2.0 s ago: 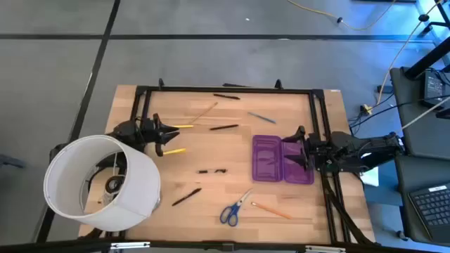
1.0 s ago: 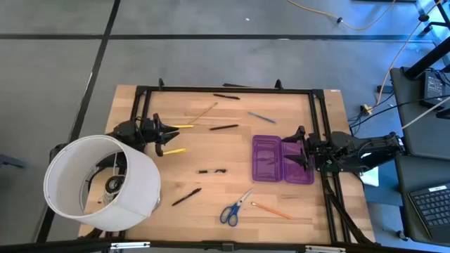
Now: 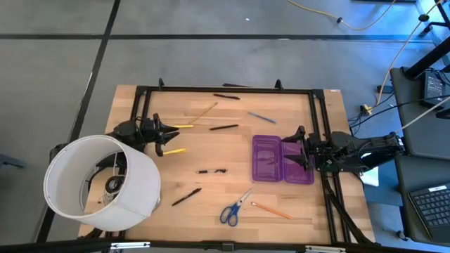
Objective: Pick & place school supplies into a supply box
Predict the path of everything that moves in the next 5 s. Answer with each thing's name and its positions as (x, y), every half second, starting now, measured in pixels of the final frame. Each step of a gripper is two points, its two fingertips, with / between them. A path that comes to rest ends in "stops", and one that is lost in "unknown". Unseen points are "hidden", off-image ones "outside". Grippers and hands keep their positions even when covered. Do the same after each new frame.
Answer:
robot's right gripper: (284, 155)/(282, 141) (284, 155)/(282, 141) (284, 155)/(282, 141) (284, 155)/(282, 141) (284, 155)/(282, 141) (284, 155)/(282, 141) (284, 155)/(282, 141) (285, 156)/(281, 143) (283, 133)/(288, 120) (274, 121)/(284, 111) (269, 122)/(277, 112)

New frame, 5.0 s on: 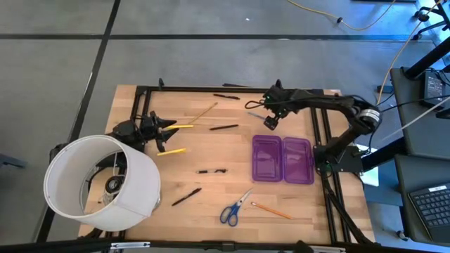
robot's right gripper: (269, 122)/(277, 112) (267, 125)/(274, 115) (265, 127)/(273, 118) (268, 125)/(272, 121) (268, 122)/(270, 121) (270, 120)/(270, 119) (269, 117)/(270, 115) (271, 123)/(274, 117) (270, 126)/(273, 121) (271, 124)/(272, 123) (272, 119)/(273, 118)

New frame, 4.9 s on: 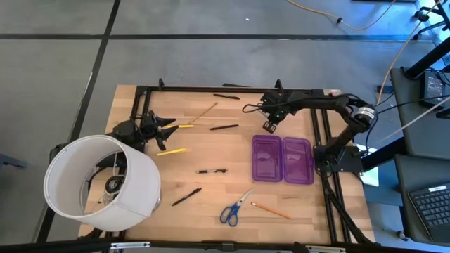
blue pen: (269, 117) (263, 129) (269, 148) (268, 159) (265, 163) (269, 167) stops
robot's right gripper: (272, 120)/(272, 119) (275, 134)/(275, 133) (281, 149)/(281, 147) (280, 146)/(278, 145) (274, 151)/(273, 150) (274, 154)/(270, 152) (266, 150)/(267, 144) (258, 172)/(259, 167) (255, 184)/(256, 178) (252, 201)/(253, 194) (251, 209)/(252, 203)

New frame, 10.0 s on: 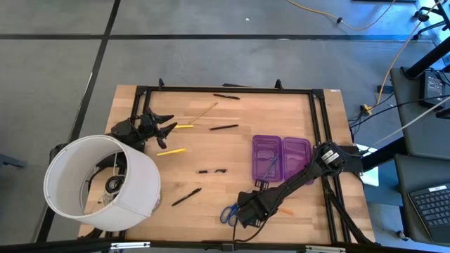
orange pencil: (272, 207) (273, 207) (273, 207) (273, 208) (281, 207) hidden (273, 151) (271, 152) (271, 157) (274, 162) (275, 164)
robot's right gripper: (252, 205)/(253, 201) (253, 206)/(254, 202) (255, 205)/(256, 201) (256, 205)/(257, 204) (260, 204)/(261, 203) (255, 184)/(255, 184) (262, 141)/(262, 140) (266, 136)/(267, 136) (266, 141)/(267, 141) (269, 144)/(269, 144) (273, 146)/(273, 146)

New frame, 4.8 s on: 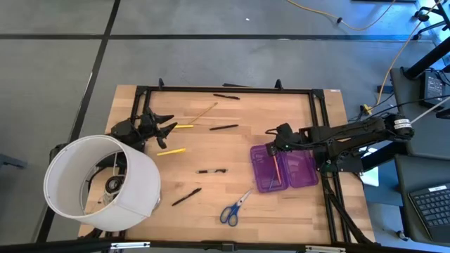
robot's right gripper: (271, 145)/(272, 145) (273, 146)/(273, 146) (272, 146)/(273, 146) (266, 146)/(266, 146) (271, 149)/(271, 149) (270, 151)/(272, 151) (263, 150)/(265, 147) (257, 148)/(259, 144) (251, 144)/(253, 140) (252, 159)/(254, 155) (254, 164)/(254, 159)

